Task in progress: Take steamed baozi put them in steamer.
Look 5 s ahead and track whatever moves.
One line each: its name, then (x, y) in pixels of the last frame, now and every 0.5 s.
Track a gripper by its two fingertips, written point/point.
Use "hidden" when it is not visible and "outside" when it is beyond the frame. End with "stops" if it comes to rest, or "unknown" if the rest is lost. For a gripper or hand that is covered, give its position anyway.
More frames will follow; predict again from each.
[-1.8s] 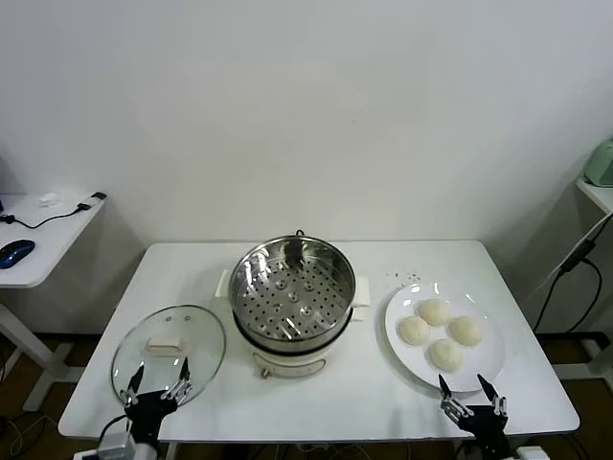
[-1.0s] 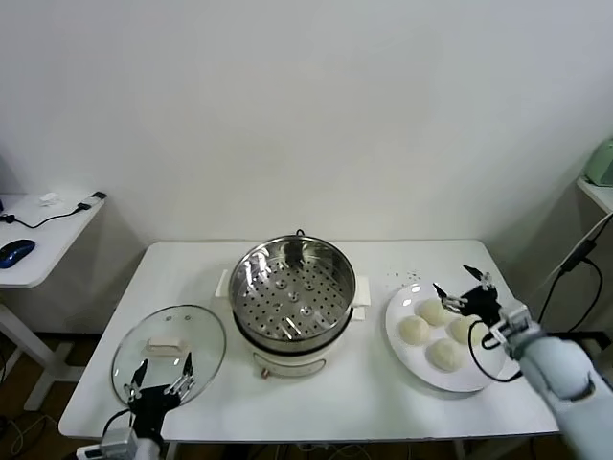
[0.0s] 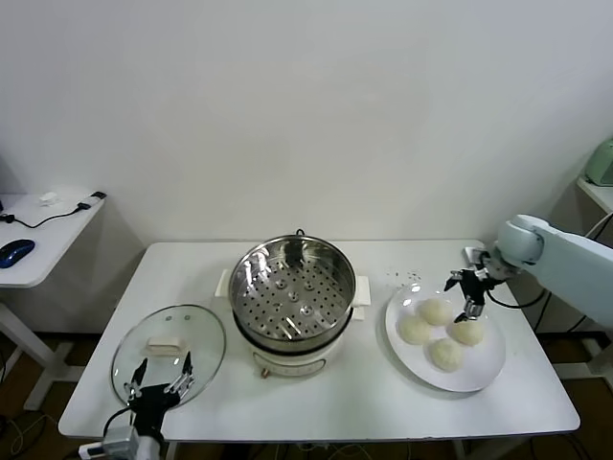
white steamed baozi: (434, 311) (434, 311) (434, 311) (428, 292) (372, 251) (320, 247) (302, 264) (298, 267) stops
robot's right gripper: (448, 293)/(457, 324) (440, 297)/(446, 327) (434, 299)/(439, 325) (431, 286)/(436, 308) (355, 222)/(371, 245) (295, 250)/(323, 262) (290, 261)/(316, 267) (285, 263)/(314, 271) (290, 247)/(324, 259) (386, 243)/(414, 270) (426, 297)/(438, 332)

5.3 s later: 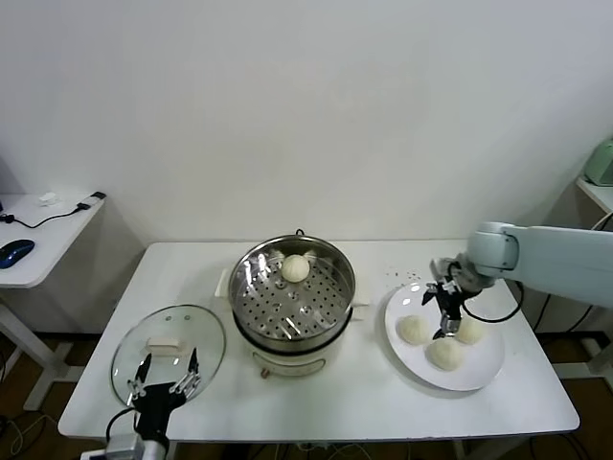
white steamed baozi: (414, 331) (414, 331) (415, 324) (398, 273) (308, 262) (274, 273) (262, 290) stops
robot's left gripper: (149, 356)/(193, 350) (148, 357)/(192, 351) (148, 358)/(192, 351) (152, 353)/(196, 347) (155, 349)/(199, 344) (155, 350)/(199, 345) (157, 348)/(200, 344) (156, 346)/(200, 341) (153, 344)/(198, 339) (153, 349)/(197, 343) (151, 353)/(195, 347)
robot's right gripper: (425, 307)/(434, 341) (417, 314)/(422, 346) (414, 314)/(419, 341) (390, 253)/(396, 281) (293, 242)/(296, 272) (270, 269)/(273, 298) (262, 278)/(264, 306) (273, 271)/(279, 304) (371, 258)/(382, 292) (441, 306)/(452, 341) (448, 332)/(456, 367)

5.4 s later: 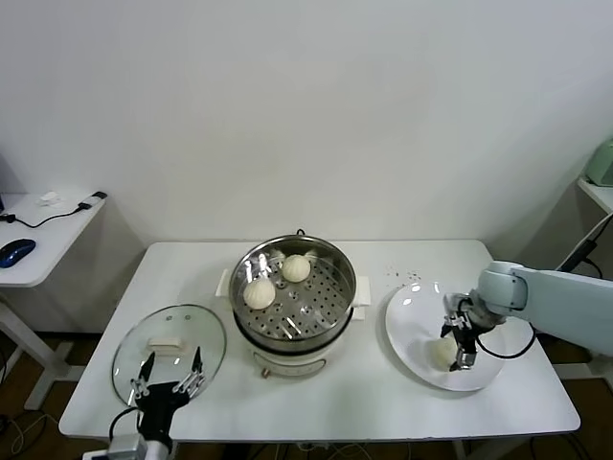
white steamed baozi: (445, 354) (444, 340) (380, 258) (311, 293) (291, 321) (288, 323) stops
robot's right gripper: (445, 337)/(453, 371) (442, 330)/(450, 358) (373, 238)/(388, 264) (291, 287)/(322, 301) (277, 320)/(308, 326) (269, 317)/(308, 322) (346, 246)/(379, 267) (457, 272)/(476, 304) (478, 305)/(490, 338) (469, 313)/(477, 345) (467, 317)/(474, 343)

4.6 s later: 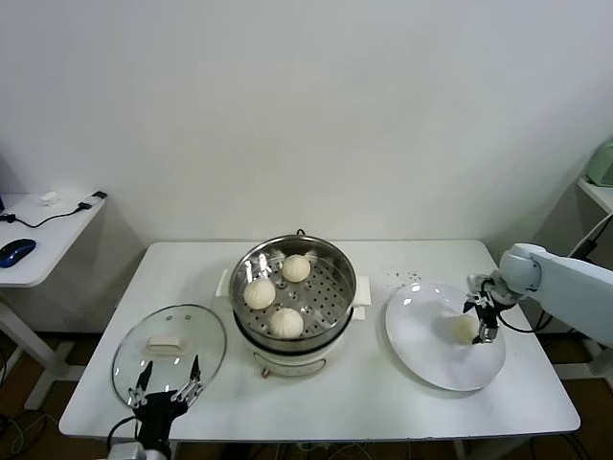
white steamed baozi: (466, 330) (467, 324) (415, 264) (341, 266) (325, 291) (323, 295) stops
robot's left gripper: (150, 364)/(194, 357) (151, 363)/(196, 357) (151, 362)/(196, 357) (149, 360)/(195, 354) (148, 360)/(195, 355) (148, 359)/(194, 355) (148, 352)/(194, 348) (140, 341)/(187, 336) (133, 341)/(180, 335) (112, 334)/(162, 333) (114, 330)/(155, 339)
robot's right gripper: (467, 314)/(475, 345) (467, 314)/(474, 340) (413, 254)/(420, 281) (332, 260)/(339, 289) (328, 280)/(333, 307) (320, 278)/(327, 311) (321, 227)/(319, 261) (386, 172)/(366, 200) (440, 208)/(410, 226) (457, 300)/(425, 308) (455, 325)/(422, 328)

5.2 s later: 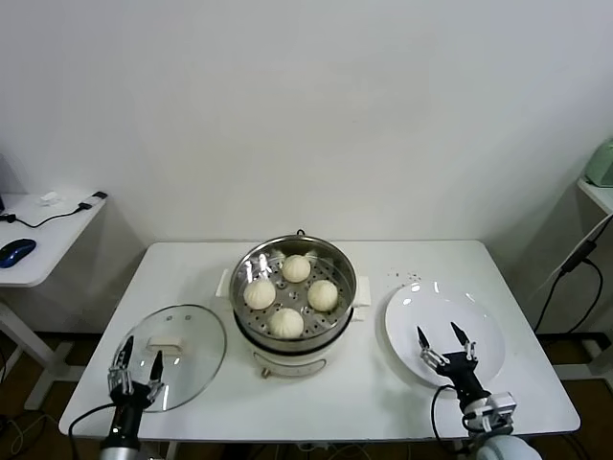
glass lid with white handle: (169, 357) (169, 357) (169, 357) (169, 357) (165, 357) (151, 336) (165, 303) (215, 285) (273, 286) (294, 286) (292, 288)
robot's left gripper: (129, 337)/(160, 350) (141, 341)/(158, 357) (149, 330)/(162, 347) (152, 328)/(161, 341) (155, 336)/(156, 339) (140, 319)/(141, 321) (129, 273)/(131, 275) (190, 256)/(192, 259) (258, 255)/(259, 258) (281, 255)/(282, 258) (278, 259)/(279, 261)
robot's right gripper: (455, 326)/(421, 329) (454, 328)/(420, 330) (453, 329)/(419, 331) (451, 327)/(417, 331) (446, 327)/(412, 331) (448, 327)/(413, 331) (446, 327)/(410, 332) (446, 335)/(410, 341) (452, 340)/(417, 344) (461, 341)/(424, 344) (466, 338)/(429, 339)

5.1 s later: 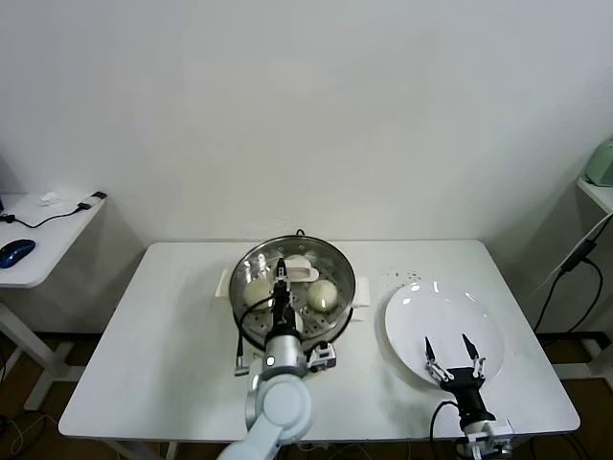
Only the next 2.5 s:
robot's left gripper: (278, 260)/(279, 263) (279, 260)/(281, 267) (277, 253)/(289, 276) (200, 254)/(240, 274) (145, 299)/(188, 304) (150, 324)/(190, 326)

